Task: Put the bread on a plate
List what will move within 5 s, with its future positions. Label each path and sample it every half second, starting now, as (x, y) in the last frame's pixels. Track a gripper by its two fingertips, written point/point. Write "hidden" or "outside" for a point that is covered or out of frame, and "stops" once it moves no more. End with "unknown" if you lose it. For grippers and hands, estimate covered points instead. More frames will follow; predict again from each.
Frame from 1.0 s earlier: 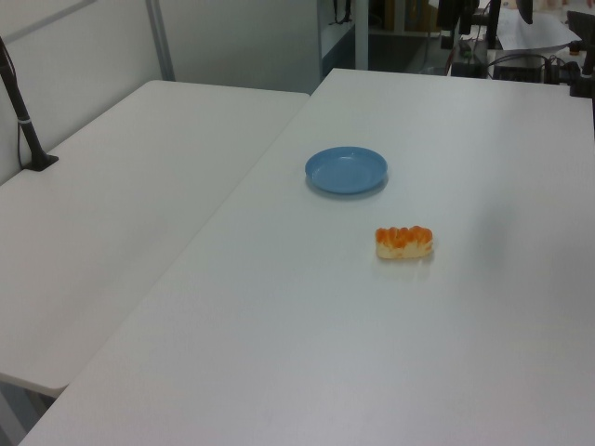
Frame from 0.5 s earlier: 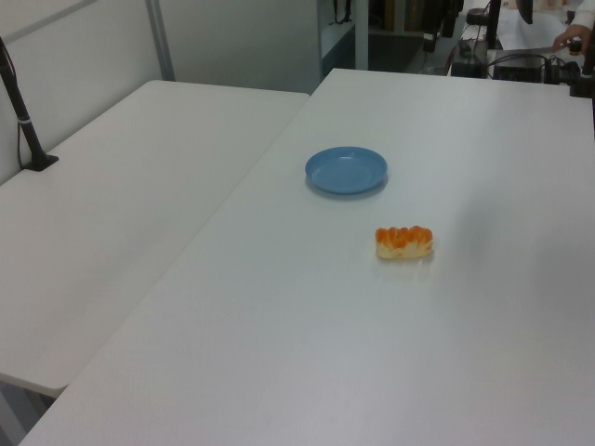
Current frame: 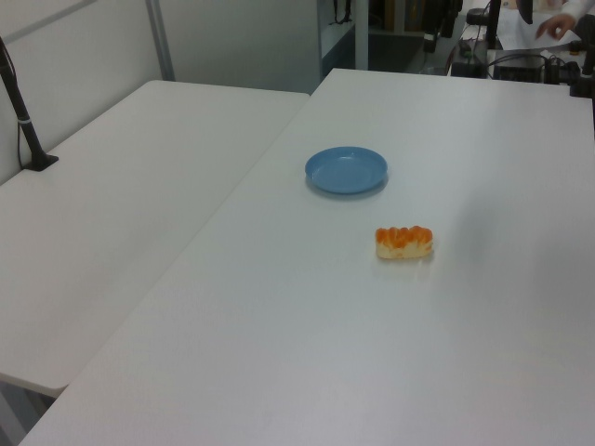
bread roll with orange top: (403, 242) (403, 242) (403, 242) (403, 242) (403, 242) (403, 242) (403, 242) (403, 242) (402, 241) (395, 232) (368, 185)
gripper: (446, 37)/(430, 51) (452, 41)/(439, 56) (452, 41)/(440, 56) (452, 41)/(440, 56) (450, 43)/(437, 58) (429, 96)/(424, 115) (422, 159)/(427, 182) (413, 209)/(421, 239) (411, 223)/(417, 249) (406, 233)/(406, 240) (379, 181)/(377, 184)

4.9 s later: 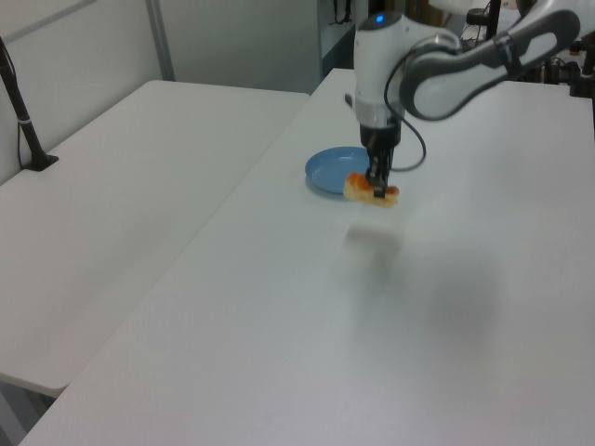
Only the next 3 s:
bread roll with orange top: (371, 190) (352, 162) (350, 163) stops
gripper: (381, 190)/(380, 193) (362, 165)/(359, 168) (357, 165)/(354, 167) (365, 164)/(352, 171) (369, 147)/(341, 161) (411, 84)/(385, 101) (452, 33)/(433, 49)

